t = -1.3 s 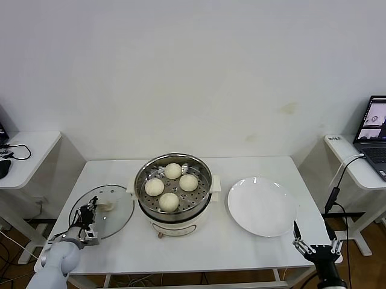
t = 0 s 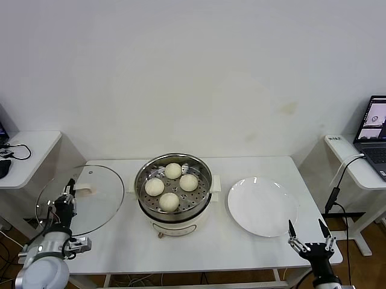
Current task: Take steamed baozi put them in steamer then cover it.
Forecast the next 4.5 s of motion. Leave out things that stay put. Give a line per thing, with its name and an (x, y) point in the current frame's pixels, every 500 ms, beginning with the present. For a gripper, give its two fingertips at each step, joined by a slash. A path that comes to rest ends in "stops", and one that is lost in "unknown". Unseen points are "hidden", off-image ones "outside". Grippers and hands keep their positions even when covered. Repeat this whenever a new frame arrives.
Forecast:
glass lid with cream handle: (80, 200) (94, 191) (128, 185) (160, 179) (172, 180) (173, 182) stops
robot's left gripper: (73, 180)/(74, 182) (80, 167)/(81, 169) (117, 164)/(118, 166) (152, 158)/(152, 159) (166, 156)/(167, 158) (168, 159)/(168, 160) (167, 159)/(168, 161) (168, 159)/(170, 164) (165, 156)/(170, 172) (145, 166)/(161, 183)
robot's right gripper: (318, 220)/(290, 220) (315, 219)/(287, 220) (308, 220)/(281, 222) (302, 222)/(275, 225) (297, 225)/(271, 228) (296, 226)/(271, 229) (295, 227)/(269, 230) (294, 228)/(268, 231) (293, 228)/(268, 232) (291, 230)/(266, 235)

